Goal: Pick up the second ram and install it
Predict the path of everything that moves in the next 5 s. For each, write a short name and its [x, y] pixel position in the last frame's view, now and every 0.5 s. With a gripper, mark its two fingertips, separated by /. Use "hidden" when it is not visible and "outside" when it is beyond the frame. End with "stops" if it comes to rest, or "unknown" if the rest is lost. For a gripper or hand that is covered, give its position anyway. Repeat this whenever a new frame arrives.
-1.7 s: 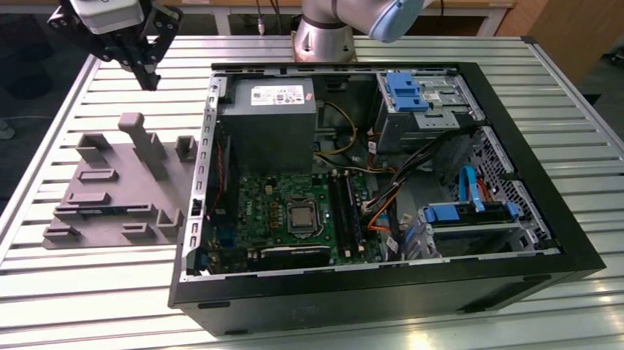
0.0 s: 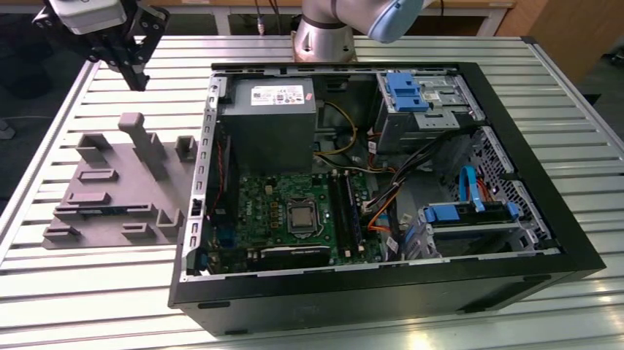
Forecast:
gripper: [145, 95]/[144, 95] [145, 95]/[144, 95] [141, 95]/[140, 95] [135, 96]/[134, 96] [129, 99]/[128, 99] [121, 103]/[121, 103] [106, 108]/[106, 108] [86, 113]/[86, 113] [71, 118]/[70, 118] [58, 123]/[57, 123] [51, 125]/[50, 125]

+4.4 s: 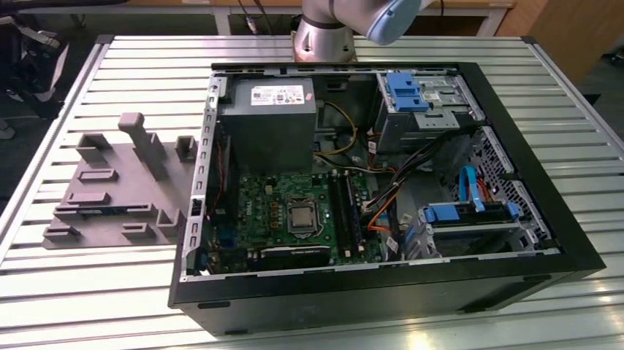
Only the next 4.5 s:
gripper: [60, 122]/[59, 122] [51, 125]/[50, 125] stops

